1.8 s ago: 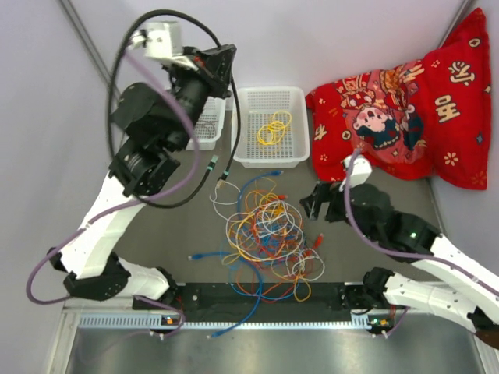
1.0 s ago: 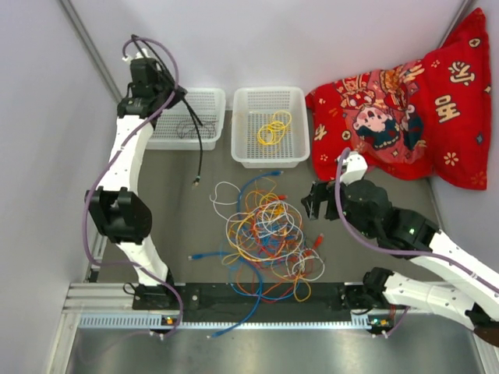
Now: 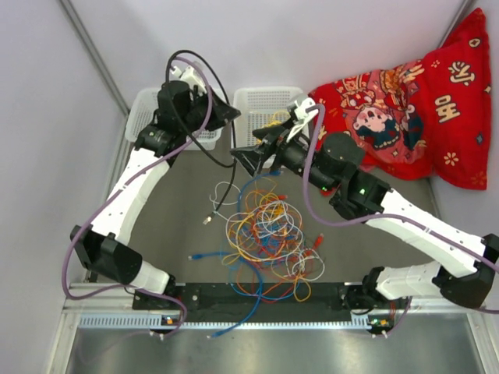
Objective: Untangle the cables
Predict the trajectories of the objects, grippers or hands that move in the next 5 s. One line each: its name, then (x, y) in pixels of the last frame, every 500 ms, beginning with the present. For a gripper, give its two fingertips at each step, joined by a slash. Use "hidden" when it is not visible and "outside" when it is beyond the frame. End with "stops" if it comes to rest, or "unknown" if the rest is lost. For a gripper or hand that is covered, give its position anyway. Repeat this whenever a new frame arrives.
thick black network cable: (207, 127) (211, 134) (236, 139) (258, 137) (261, 133) (260, 132) (266, 136) (261, 147) (265, 144) (270, 139) (265, 126)
robot's left gripper: (238, 113)/(238, 112) (240, 127)/(240, 127) (241, 137)/(241, 137) (247, 139)/(247, 139) (251, 130)/(253, 133) (253, 128)/(253, 128) (258, 129)/(257, 132) (263, 131)/(262, 137) (263, 132)/(262, 141) (266, 135)/(264, 145) (269, 136)/(269, 137)
robot's right gripper: (231, 151)/(251, 134) (202, 164)/(218, 143) (217, 148)/(217, 148) (294, 138)/(294, 138) (289, 151)/(289, 151) (287, 152)/(287, 152) (262, 166)/(262, 166) (250, 163)/(250, 163) (260, 155)/(260, 155) (247, 160)/(247, 160) (253, 163)/(253, 163)

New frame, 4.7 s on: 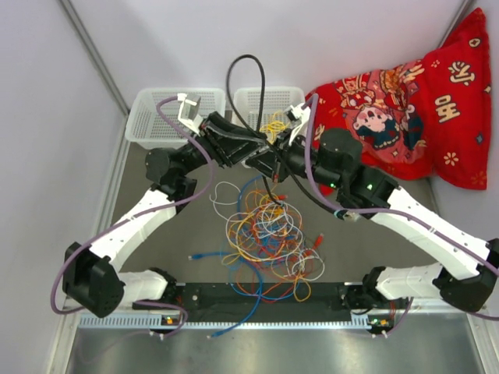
thick black network cable: (270, 137) (262, 121) (239, 100) (200, 73) (182, 61) (178, 77) (170, 99) (165, 107) stops
robot's left gripper: (266, 136)/(265, 142) (270, 132)/(270, 132) (254, 107)/(254, 107) (191, 74)/(191, 74) (183, 62)/(183, 62) (165, 92)/(185, 78) (158, 104)/(175, 86) (177, 103)/(189, 83) (187, 112)/(189, 109) (185, 126)/(188, 120) (198, 113)/(202, 92)
robot's right gripper: (247, 162)/(247, 162) (255, 170)/(267, 161) (290, 170)/(315, 158) (313, 174)/(340, 164) (300, 183)/(328, 171) (292, 182)/(320, 170) (292, 185)/(320, 172) (290, 186)/(317, 173) (287, 187)/(314, 175) stops

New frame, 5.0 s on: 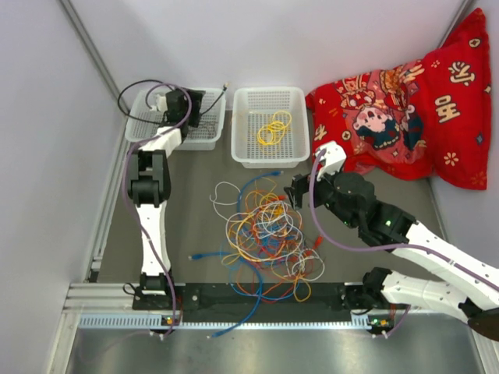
thick black network cable: (165, 107) (161, 106) (153, 105) (149, 106) (154, 114) stops
thin brown wire: (273, 238) (273, 238) (273, 238) (273, 238) (273, 238) (273, 238) (273, 238) (272, 234) (270, 227) (268, 222) (264, 221)
thin grey wire: (274, 230) (274, 230) (274, 230) (274, 230) (274, 230) (274, 230) (274, 230) (273, 224) (271, 212) (267, 204) (262, 202)
robot's left gripper: (200, 113)/(203, 92) (211, 119)/(212, 105) (199, 114)/(199, 114) (187, 116)/(191, 97) (196, 97)/(207, 76) (226, 151)/(254, 145) (240, 205)/(265, 207) (233, 206)/(256, 206) (239, 205)/(258, 209) (267, 209)/(279, 221) (282, 201)/(291, 211)
robot's right gripper: (286, 187)/(313, 174) (285, 187)/(312, 174) (286, 187)/(313, 174) (287, 186)/(314, 174) (288, 186)/(315, 174) (296, 190)/(323, 181) (288, 218)/(312, 210) (286, 228)/(286, 228) (262, 190)/(262, 190) (269, 183)/(269, 183) (266, 186)/(266, 186)

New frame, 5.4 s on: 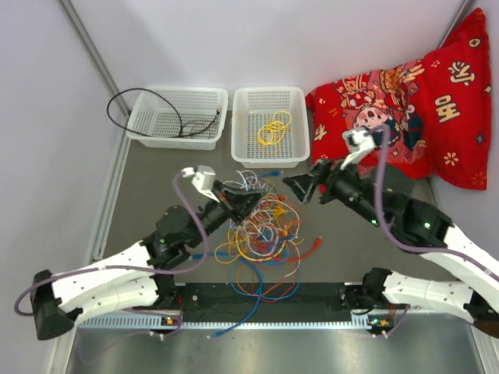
thin brown wire: (261, 221) (255, 217) (255, 217) (261, 212) (306, 170) (312, 154) (296, 167) (298, 175) (302, 177) (297, 180) (284, 180)
thin grey wire: (257, 201) (249, 193) (252, 193) (251, 195) (252, 207) (254, 213) stops
robot's left gripper: (265, 191)/(265, 191) (256, 173)/(256, 173) (266, 176)/(266, 176) (265, 181)/(265, 181) (221, 197)/(246, 194) (215, 189)/(240, 188) (262, 174)/(283, 189) (251, 184)/(280, 190) (232, 187)/(262, 191) (272, 184)/(290, 199) (293, 189)/(300, 199)
robot's right gripper: (284, 178)/(306, 171) (273, 210)/(285, 199) (255, 217)/(266, 206) (259, 207)/(259, 207) (319, 144)/(319, 144) (306, 145)/(306, 145) (292, 161)/(292, 161) (300, 161)/(300, 161) (307, 161)/(307, 161) (294, 164)/(294, 164) (282, 168)/(282, 168)

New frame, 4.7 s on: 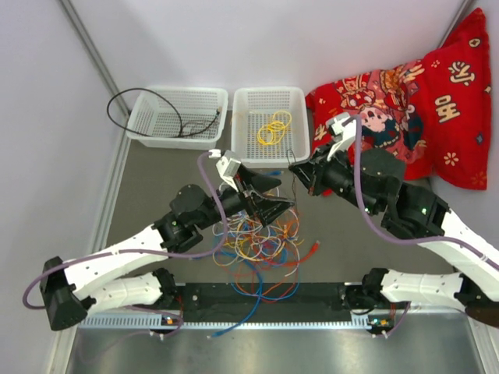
thin brown wire: (293, 181) (271, 174) (223, 140) (201, 104) (196, 122) stops
robot's left gripper: (281, 182)/(295, 201) (297, 193)/(297, 193) (209, 114)/(209, 114) (188, 78)/(188, 78) (184, 105)/(202, 91) (199, 135)/(218, 121) (199, 194)/(214, 177) (191, 202)/(208, 183) (214, 218)/(232, 206) stops
robot's right gripper: (290, 166)/(290, 166) (279, 169)/(281, 168) (306, 165)/(335, 159) (302, 174)/(333, 166) (299, 172)/(330, 165) (281, 193)/(309, 187) (275, 224)/(296, 217) (273, 229)/(297, 220) (278, 214)/(303, 208) (270, 201)/(293, 199) (265, 208)/(278, 206)

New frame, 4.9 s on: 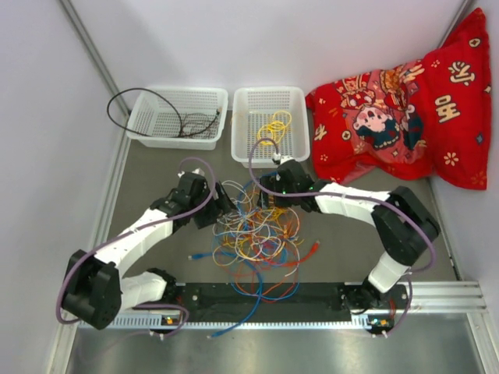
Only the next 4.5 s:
tangle of multicoloured cables: (257, 235) (257, 233) (268, 228) (270, 231) stops
thin grey wire: (254, 213) (260, 207) (284, 177) (290, 190) (293, 193) (290, 186) (278, 144) (267, 109) (264, 104) (261, 102)
robot's left gripper: (217, 220)/(236, 209) (212, 197)/(233, 187) (216, 166)/(237, 166) (262, 159)/(274, 170) (288, 169)/(298, 182) (298, 158)/(298, 158) (270, 98)/(270, 98) (263, 64)/(263, 64) (263, 65)/(263, 65) (258, 64)/(258, 64)
robot's right gripper: (260, 205)/(280, 202) (274, 199)/(274, 199) (293, 170)/(293, 170) (299, 185)/(299, 185) (303, 189)/(303, 189) (306, 190)/(308, 189) (310, 190)/(334, 180) (284, 182)/(303, 171) (259, 169)/(275, 159) (246, 167)/(246, 166)

